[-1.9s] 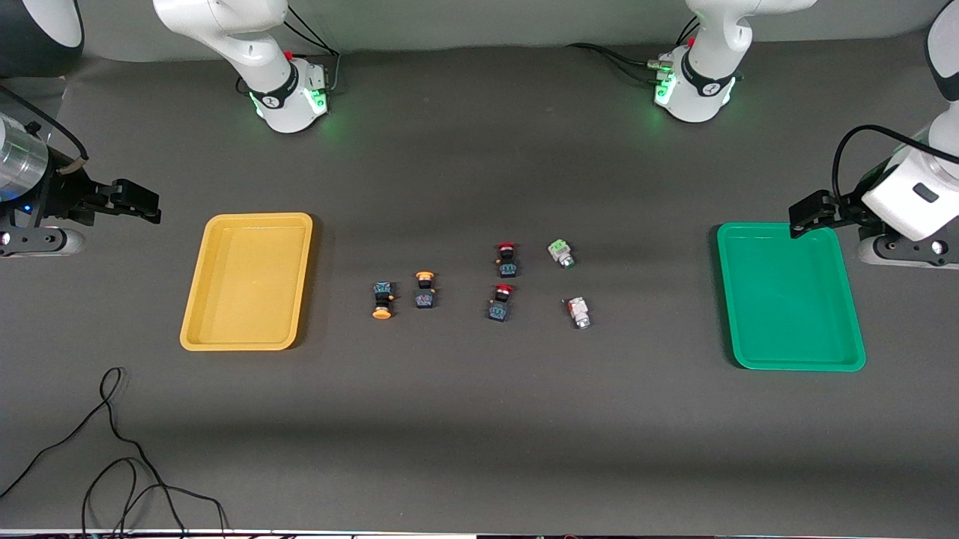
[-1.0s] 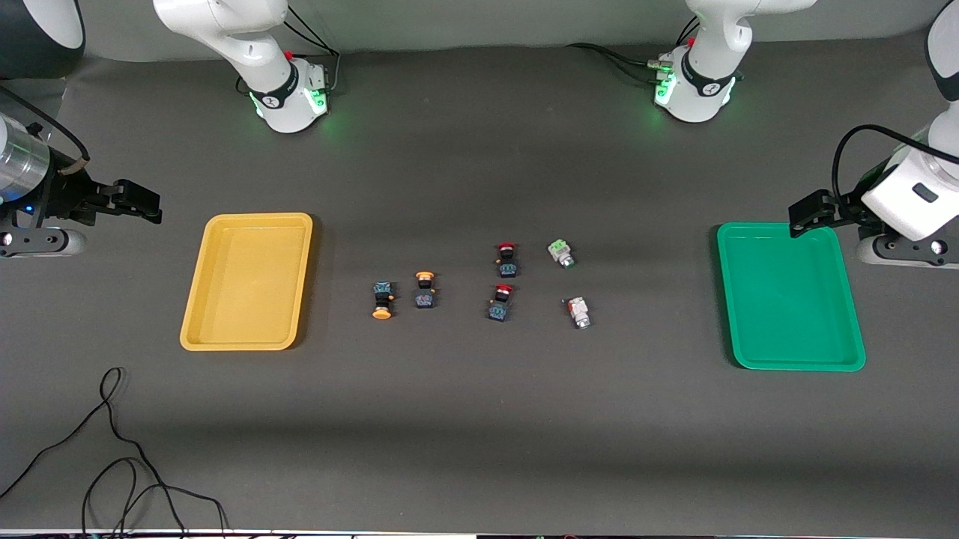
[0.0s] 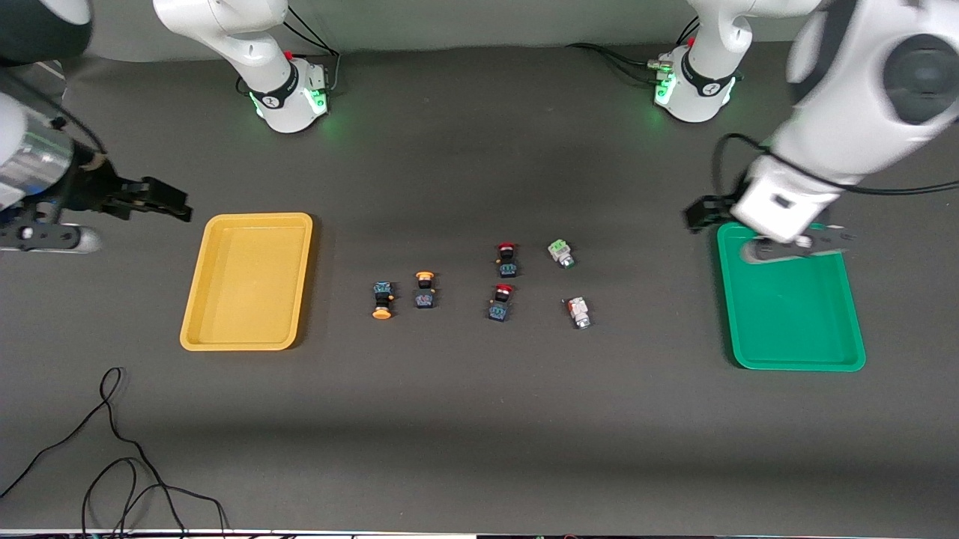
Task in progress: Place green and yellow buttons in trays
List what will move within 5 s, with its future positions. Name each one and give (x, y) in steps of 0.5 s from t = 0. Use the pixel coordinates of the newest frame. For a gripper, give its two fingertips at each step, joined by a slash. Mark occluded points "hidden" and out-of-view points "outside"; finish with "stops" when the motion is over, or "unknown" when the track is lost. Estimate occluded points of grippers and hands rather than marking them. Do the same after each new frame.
yellow-capped black button: (382, 299) (382, 299) (382, 299) (382, 299) (382, 299) (382, 299) (360, 291) (281, 278) (239, 279) (244, 285) (261, 287)
green and white button: (560, 253) (560, 253) (560, 253) hidden hidden hidden hidden hidden hidden hidden (806, 238)
robot's left gripper: (692, 228)/(747, 219) (600, 214)/(646, 193) (578, 217)/(615, 190) (573, 222)/(606, 197) (558, 247)/(588, 224) (550, 261)/(579, 239) (542, 258)/(569, 239) (551, 256)/(564, 247) (550, 256)/(564, 247) (579, 218)/(596, 211) (753, 224)/(775, 223)
robot's right gripper: (136, 214)/(192, 216) (240, 239)/(291, 242) (305, 269)/(349, 274) (348, 291)/(387, 294) (365, 298)/(401, 301) (376, 301)/(394, 302) (364, 292)/(383, 293) (274, 267)/(296, 269) (230, 275)/(251, 275) (234, 285)/(253, 283) (260, 287)/(276, 283)

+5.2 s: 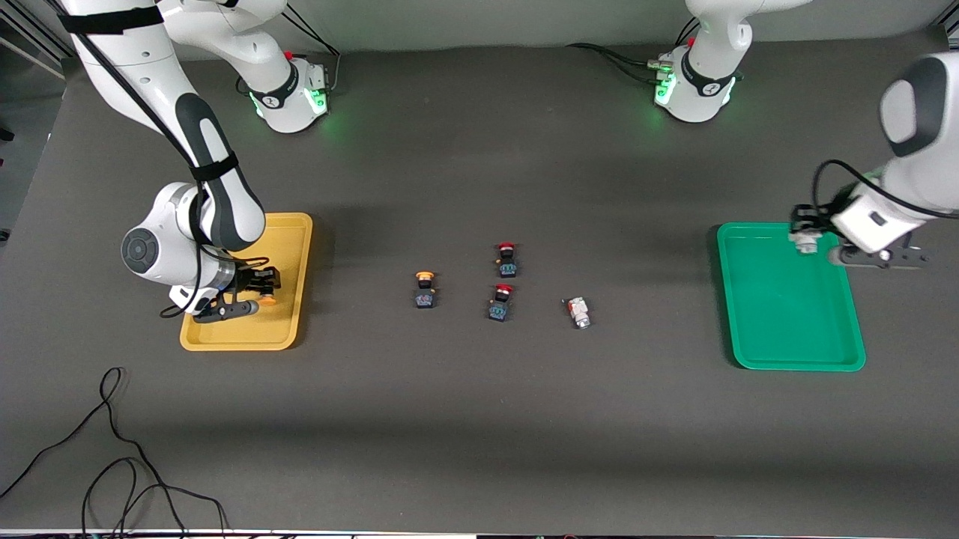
yellow-capped black button: (424, 289) (424, 289) (424, 289) (424, 289) (424, 289) (424, 289) (424, 289) (405, 286) (299, 270) (216, 264) (192, 275)
green and white button: (806, 238) (783, 270) (762, 290) stops
white-bodied button: (577, 311) (577, 311) (577, 311) (577, 311) (577, 311) (577, 311) (577, 311) hidden hidden (575, 293) (652, 267)
robot's left gripper: (794, 229)/(816, 229) (775, 272)/(793, 274) (758, 284)/(779, 285) (783, 275)/(827, 276) (751, 285)/(800, 281) (612, 297)/(655, 282) (566, 299)/(603, 278) (560, 312)/(592, 293) (570, 308)/(584, 300) (577, 304)/(589, 297) (639, 259)/(655, 253)
robot's right gripper: (260, 288)/(277, 284) (247, 292)/(281, 285) (234, 280)/(270, 276) (296, 275)/(337, 277) (368, 287)/(408, 291) (399, 297)/(437, 299) (414, 298)/(432, 300) (402, 299)/(419, 301) (295, 282)/(314, 282) (207, 277)/(225, 273) (185, 290)/(202, 284)

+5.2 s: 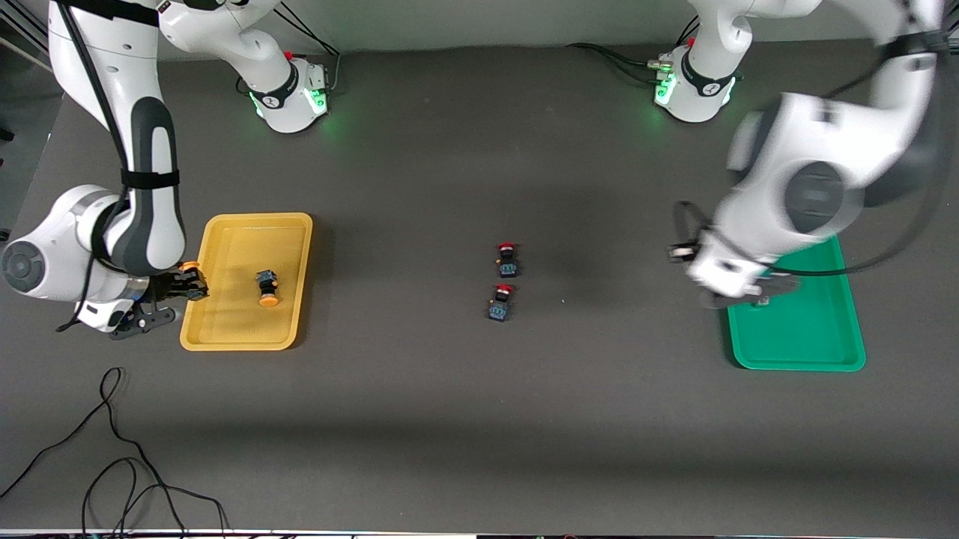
yellow-capped black button: (190, 280) (213, 288) (223, 290) stops
white-bodied button: (685, 256) (823, 277) (833, 291) (817, 301) stops
robot's left gripper: (691, 256)/(708, 252) (838, 258)/(855, 258) (819, 282)/(834, 283) (806, 292)/(831, 294) (846, 276)/(892, 280) (882, 225)/(944, 231) (840, 213)/(908, 223) (791, 225)/(856, 233) (812, 226)/(877, 232) (821, 221)/(887, 226) (821, 221)/(886, 226)
robot's right gripper: (186, 292)/(203, 287) (212, 299)/(227, 294) (205, 300)/(233, 289) (149, 278)/(181, 266) (59, 232)/(98, 224) (62, 214)/(110, 207) (85, 213)/(135, 211) (84, 220)/(136, 220) (74, 221)/(132, 216) (68, 223)/(129, 216) (94, 205)/(152, 197)

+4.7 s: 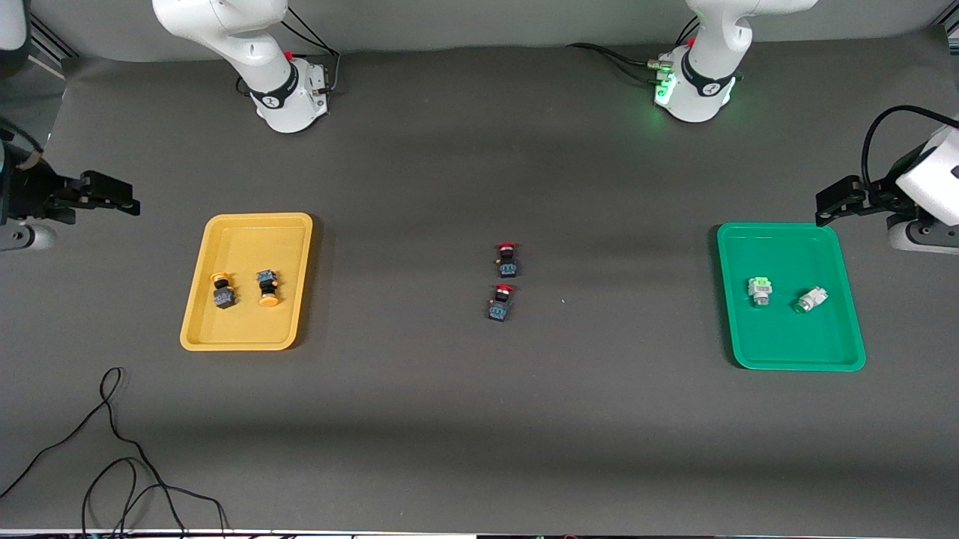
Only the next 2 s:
robot's right gripper: (78, 218)/(137, 210) (104, 208)/(163, 198) (106, 213)/(165, 203) (107, 214)/(167, 204) (105, 225)/(165, 215)

